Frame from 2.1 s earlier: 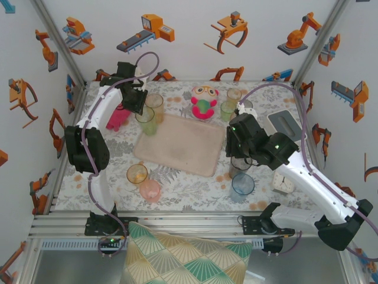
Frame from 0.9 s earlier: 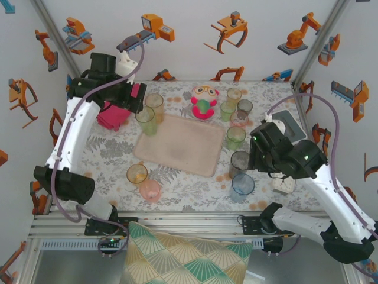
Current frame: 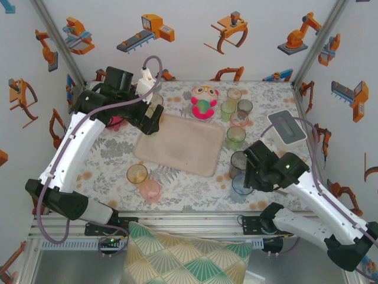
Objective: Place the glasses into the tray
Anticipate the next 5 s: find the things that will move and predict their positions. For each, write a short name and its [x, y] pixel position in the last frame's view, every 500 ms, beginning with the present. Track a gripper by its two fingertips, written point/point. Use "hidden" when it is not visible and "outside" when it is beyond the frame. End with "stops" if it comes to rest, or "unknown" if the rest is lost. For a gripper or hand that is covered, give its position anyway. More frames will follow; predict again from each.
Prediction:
blue translucent glass: [242, 188] [242, 188] [239, 188] [239, 188] [238, 188] [234, 188] [226, 181] [211, 167] [194, 150] [189, 149] [187, 150]
robot's left gripper: [145, 106]/[162, 120] [147, 107]/[164, 122] [147, 107]/[164, 122] [147, 107]/[164, 122] [146, 107]/[163, 122] [143, 105]/[161, 120] [140, 104]/[159, 119] [137, 105]/[156, 118] [141, 110]/[160, 122] [141, 114]/[160, 125] [146, 118]/[164, 126]
robot's right gripper: [248, 175]/[260, 178] [249, 176]/[258, 178] [250, 176]/[254, 177] [252, 177]/[253, 177] [251, 176]/[252, 176] [248, 175]/[248, 175] [239, 171]/[239, 171] [224, 154]/[224, 154] [205, 136]/[205, 136] [198, 135]/[198, 135] [196, 135]/[196, 135]

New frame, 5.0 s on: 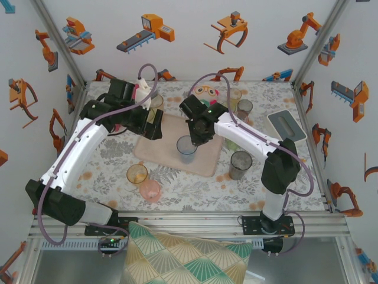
robot's left gripper: [146, 118]/[164, 126] [152, 121]/[170, 129] [154, 122]/[172, 130] [153, 115]/[171, 124] [169, 119]/[184, 128] [177, 123]/[193, 132] [181, 127]/[194, 135] [183, 130]/[192, 135] [183, 133]/[191, 137] [185, 134]/[190, 137] [186, 135]/[189, 137]
robot's right gripper: [196, 135]/[196, 135] [194, 135]/[197, 134] [193, 135]/[199, 134] [194, 129]/[202, 128] [221, 128]/[229, 128] [225, 135]/[233, 135] stops

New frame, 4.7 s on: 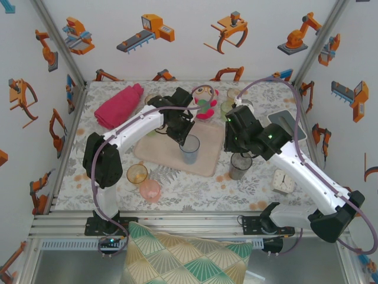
blue translucent glass: [190, 149] [181, 144] [172, 139] [161, 135] [146, 138] [141, 139] stops
robot's left gripper: [185, 135]/[189, 137] [187, 136]/[188, 136] [183, 131]/[184, 132] [157, 119]/[158, 120] [137, 122]/[139, 123] [135, 122]/[137, 123] [133, 124]/[135, 124] [134, 125]/[136, 126] [131, 123]/[137, 125] [128, 120]/[138, 123] [121, 111]/[139, 117]
robot's right gripper: [227, 135]/[235, 136] [226, 134]/[235, 135] [227, 134]/[235, 134] [228, 133]/[237, 134] [229, 134]/[238, 134] [229, 135]/[237, 135] [229, 135]/[237, 136] [228, 135]/[237, 136] [228, 136]/[237, 136] [228, 134]/[237, 135] [236, 133]/[248, 134]

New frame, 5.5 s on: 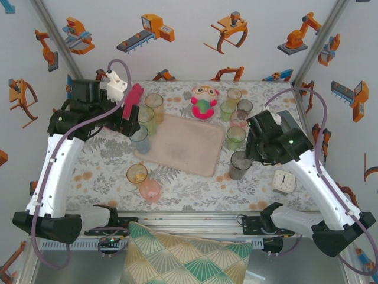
tall dark grey glass: [240, 165] [240, 165] [240, 165] [240, 165] [240, 165] [239, 164] [240, 164] [240, 156] [233, 143] [218, 131] [201, 122]
robot's left gripper: [121, 106]/[141, 118] [132, 111]/[150, 126] [132, 114]/[150, 129] [133, 117]/[150, 131] [133, 117]/[150, 130] [132, 117]/[150, 130] [132, 116]/[150, 130] [130, 115]/[149, 129] [128, 112]/[147, 126] [122, 110]/[142, 122] [121, 106]/[142, 118]
robot's right gripper: [251, 145]/[263, 147] [250, 151]/[261, 154] [248, 151]/[258, 153] [250, 151]/[258, 153] [251, 152]/[256, 153] [252, 152]/[254, 153] [254, 152]/[254, 153] [255, 146]/[255, 146] [249, 131]/[250, 131] [226, 112]/[227, 112] [202, 98]/[203, 98]

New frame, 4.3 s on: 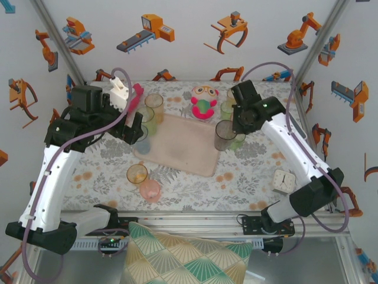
tall dark grey glass: [225, 135] [208, 126] [190, 117] [176, 110] [175, 113] [175, 113] [174, 113] stops
robot's left gripper: [125, 110]/[145, 124] [121, 107]/[142, 119] [120, 105]/[141, 116] stops
robot's right gripper: [238, 122]/[239, 122] [212, 104]/[213, 104] [193, 96]/[194, 95] [185, 96]/[186, 96] [184, 99]/[185, 99] [183, 99]/[185, 99] [182, 100]/[184, 100] [179, 98]/[184, 98] stops

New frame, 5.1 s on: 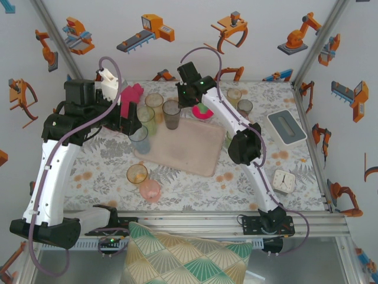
robot's left gripper: [121, 105]/[141, 115] [120, 105]/[141, 114] [121, 105]/[141, 114] [120, 105]/[141, 114] [120, 105]/[141, 114] [120, 105]/[141, 114] [119, 105]/[140, 114] [114, 104]/[136, 114] [112, 118]/[133, 130] [116, 131]/[135, 146] [117, 134]/[135, 148]
robot's right gripper: [179, 98]/[182, 98] [180, 96]/[182, 96] [180, 96]/[183, 95] [180, 95]/[184, 95] [180, 95]/[184, 95] [179, 95]/[186, 95] [179, 92]/[188, 92] [185, 84]/[194, 84] [217, 111]/[227, 111] [240, 138]/[251, 140] [250, 137]/[260, 141]

